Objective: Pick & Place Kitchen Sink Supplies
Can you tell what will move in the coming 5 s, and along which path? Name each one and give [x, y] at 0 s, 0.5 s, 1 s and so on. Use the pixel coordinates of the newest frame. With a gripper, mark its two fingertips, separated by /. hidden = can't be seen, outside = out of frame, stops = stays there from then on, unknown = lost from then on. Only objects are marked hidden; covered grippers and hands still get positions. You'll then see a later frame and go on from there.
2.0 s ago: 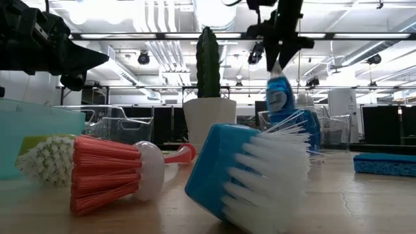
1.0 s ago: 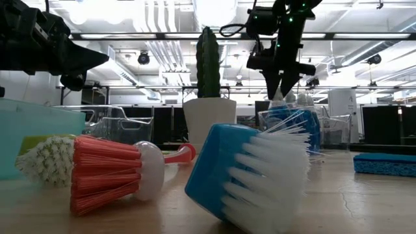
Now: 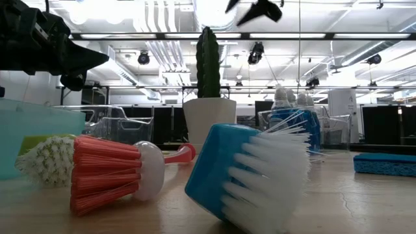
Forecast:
green dish brush: [84, 161] [84, 161] [84, 161] [84, 161] [84, 161] [84, 161] [84, 161] [84, 161] [85, 157] [87, 146] [96, 116]
robot's left gripper: [105, 64]/[105, 64] [107, 54]/[107, 54] outside [120, 4]/outside [145, 30]/[156, 5] [160, 57]/[183, 34] [142, 99]/[170, 90] [135, 130]/[164, 126] [133, 151]/[159, 151] [145, 150]/[148, 150] [155, 112]/[156, 112]
robot's right gripper: [220, 16]/[231, 27] outside outside outside outside outside outside stops

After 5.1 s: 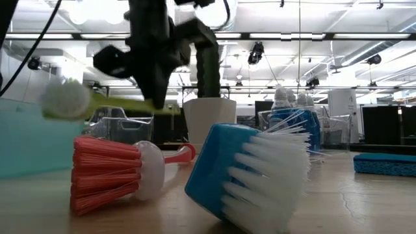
green dish brush: [100, 104] [123, 60] [107, 77] [98, 107] [97, 132] [97, 140] [99, 144] stops
robot's left gripper: [155, 100]/[156, 100] [149, 58]/[150, 57] [122, 73]/[124, 72] [115, 103]/[116, 103] [114, 123]/[115, 122] [115, 128]/[117, 127] [121, 120]/[126, 118] [131, 86]/[141, 78] [154, 46]/[162, 33] [171, 31]/[179, 14] [194, 42]/[205, 21]

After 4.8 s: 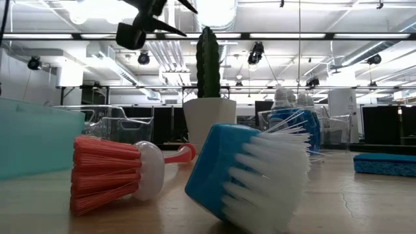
red dish brush: [127, 171] [127, 171] [127, 171] [127, 171] [92, 168] [100, 158] [117, 94] [126, 54] [119, 76] [110, 97] [105, 117]
robot's left gripper: [183, 31]/[192, 12] [198, 76]/[215, 57] [170, 121]/[193, 108] [170, 146]/[192, 136] [172, 155]/[188, 149] [184, 140]/[193, 136] [195, 64]/[200, 59] [155, 41]/[159, 37] [134, 50]/[137, 47] [132, 78]/[136, 77] [130, 110]/[134, 110]

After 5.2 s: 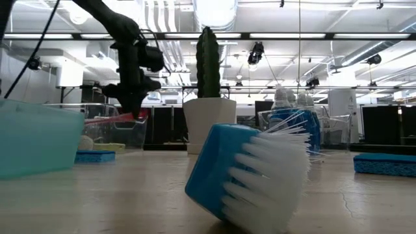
red dish brush: [104, 123] [106, 133] stops
blue dish brush: [247, 176] [247, 176] [247, 176] [247, 176] [247, 176] [247, 176] [247, 176] [247, 176] [218, 172] [163, 164] [174, 132]
robot's left gripper: [131, 117]/[134, 116] [129, 127]/[134, 126] [127, 113]/[138, 111] [135, 74]/[146, 67] [154, 37]/[163, 23] [180, 22]/[194, 0] [223, 64]/[249, 38] [209, 115]/[247, 100] [195, 146]/[226, 138] [210, 146]/[213, 145] [220, 128]/[222, 127]

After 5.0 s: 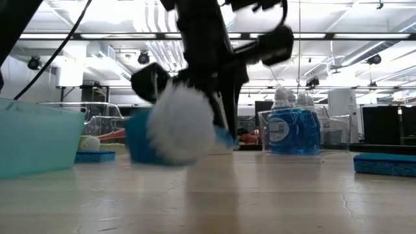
blue dish brush: [176, 129] [104, 41] [103, 54] [85, 91] [80, 122] [78, 135] stops
robot's left gripper: [221, 124]/[223, 123] [158, 62]/[159, 62] [124, 55]/[125, 55] [111, 90]/[112, 90] [110, 118]/[112, 118] [117, 108]/[127, 106] [130, 66]/[140, 60] outside outside stops
robot's right gripper: outside outside outside outside [275, 4]/[275, 4] [303, 21]/[303, 21] [342, 43]/[342, 43] [383, 79]/[407, 86] outside outside outside

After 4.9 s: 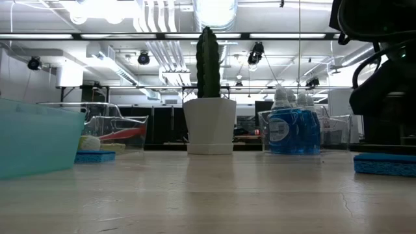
green dish brush: hidden [406, 152] [380, 82] hidden hidden hidden hidden hidden hidden hidden [185, 155]
blue sponge: [390, 164] [373, 165] stops
robot's right gripper: outside outside [320, 52]/[326, 57] outside outside outside outside outside outside outside outside

